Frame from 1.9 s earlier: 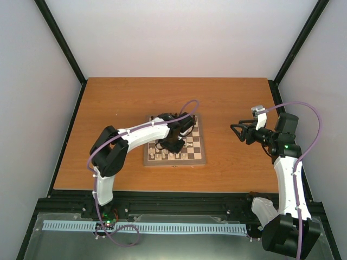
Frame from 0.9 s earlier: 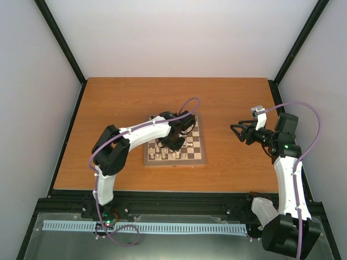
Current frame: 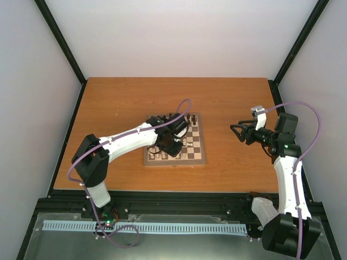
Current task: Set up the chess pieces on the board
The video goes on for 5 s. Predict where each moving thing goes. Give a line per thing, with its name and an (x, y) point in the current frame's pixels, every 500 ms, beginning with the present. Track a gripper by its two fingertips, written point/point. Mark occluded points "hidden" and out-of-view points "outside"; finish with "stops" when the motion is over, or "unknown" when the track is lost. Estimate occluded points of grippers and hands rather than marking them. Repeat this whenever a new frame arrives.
robot's left gripper: (172, 151)/(177, 153) (174, 153)/(178, 155) (172, 151)/(177, 155) (172, 150)/(177, 154) (173, 153)/(177, 156) (173, 153)/(175, 155) (169, 153)/(171, 155) (171, 153)/(172, 154) (171, 152)/(173, 154) (169, 136)/(176, 141) (146, 105)/(169, 113)
robot's right gripper: (232, 126)/(239, 123) (232, 126)/(239, 123) (231, 126)/(239, 123) (231, 126)/(239, 123) (231, 126)/(239, 123) (231, 126)/(239, 123) (231, 126)/(239, 123) (231, 126)/(239, 123) (231, 126)/(239, 123) (231, 126)/(239, 123) (204, 123)/(210, 117)

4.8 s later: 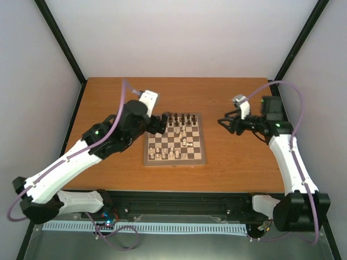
robot's left gripper: (147, 105)/(170, 114) (137, 113)/(160, 118) (136, 110)/(159, 115) (138, 110)/(160, 117) (139, 110)/(161, 117) (139, 110)/(161, 117) (139, 110)/(161, 117) (137, 109)/(159, 116) stops
robot's right gripper: (219, 121)/(225, 116) (192, 138)/(196, 133) (190, 145)/(193, 140) (190, 148)/(191, 144) (191, 148)/(191, 146) (199, 143)/(199, 141) (206, 147)/(206, 145) (206, 142)/(206, 140) (209, 148)/(209, 146) (207, 154)/(206, 152) (203, 155)/(201, 153)

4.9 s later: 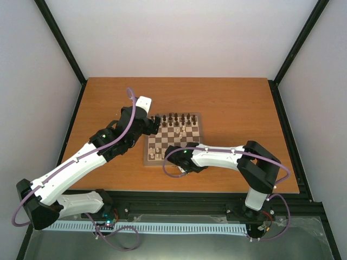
white knight: hidden hidden hidden hidden (194, 146) (193, 148) (192, 149) (192, 149) (192, 150) (187, 150) (184, 150)
robot's right gripper: (203, 156)/(201, 153) (203, 157)/(199, 152) (201, 150)/(200, 142) (198, 147)/(199, 141) (200, 147)/(197, 140) (197, 147)/(194, 140) (197, 147)/(196, 143) (196, 149)/(196, 146) (199, 145)/(198, 139) (192, 150)/(190, 143) (189, 153)/(186, 144)

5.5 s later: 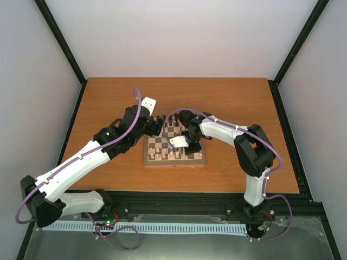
white knight: (183, 151) (182, 153) (181, 152) (181, 152) (181, 152) (181, 152) (181, 152) (182, 152) (187, 147) (189, 128) (182, 109)
robot's left gripper: (139, 110)/(161, 118) (139, 110)/(161, 118) (139, 110)/(161, 118) (160, 117)/(170, 120) (173, 140)/(179, 140) (178, 144)/(184, 145) (180, 149)/(186, 150) (181, 151)/(185, 152) (187, 146)/(190, 147) (186, 119)/(189, 119) (180, 104)/(182, 103)
robot's right gripper: (187, 155)/(184, 146) (187, 154)/(184, 148) (193, 150)/(191, 145) (200, 127)/(204, 118) (214, 136)/(224, 128) (214, 136)/(223, 126) (213, 136)/(222, 127) (213, 136)/(222, 127) (213, 137)/(222, 127) (214, 123)/(225, 115) (192, 110)/(199, 103)

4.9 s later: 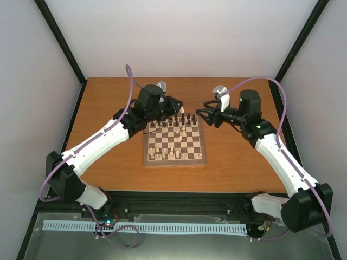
white knight: (182, 110) (185, 105) (185, 103) (186, 104) (187, 111) hidden hidden hidden hidden hidden (192, 156)
robot's left gripper: (179, 105)/(181, 104) (184, 102)/(186, 100) (184, 100)/(185, 99) (183, 100)/(186, 98) (152, 105)/(173, 100) (121, 113)/(145, 114) (123, 108)/(145, 108) (121, 108)/(144, 108) (124, 108)/(147, 108) (135, 109)/(156, 112) (141, 109)/(161, 113)
robot's right gripper: (197, 111)/(204, 104) (184, 109)/(190, 102) (184, 108)/(188, 104) (186, 105)/(187, 104) (189, 113)/(190, 111) (191, 141)/(191, 139) (197, 150)/(197, 148) (198, 154)/(197, 152) (197, 155)/(195, 151) (198, 151)/(195, 143) (205, 138)/(212, 125)

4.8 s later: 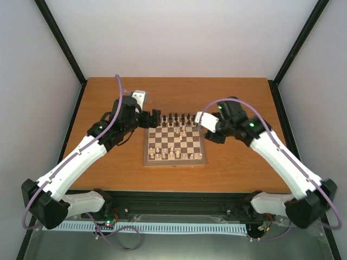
robot's left gripper: (139, 108)/(160, 112) (140, 107)/(161, 111) (165, 119)/(176, 124) (179, 160)/(179, 160) (183, 161)/(183, 161) (183, 160)/(183, 160) (185, 158)/(185, 158) (186, 161)/(186, 161) (191, 163)/(191, 163) (193, 162)/(193, 162) (194, 160)/(194, 160)
robot's right gripper: (204, 135)/(208, 122) (207, 135)/(215, 124) (213, 133)/(223, 123) (216, 131)/(227, 121) stops

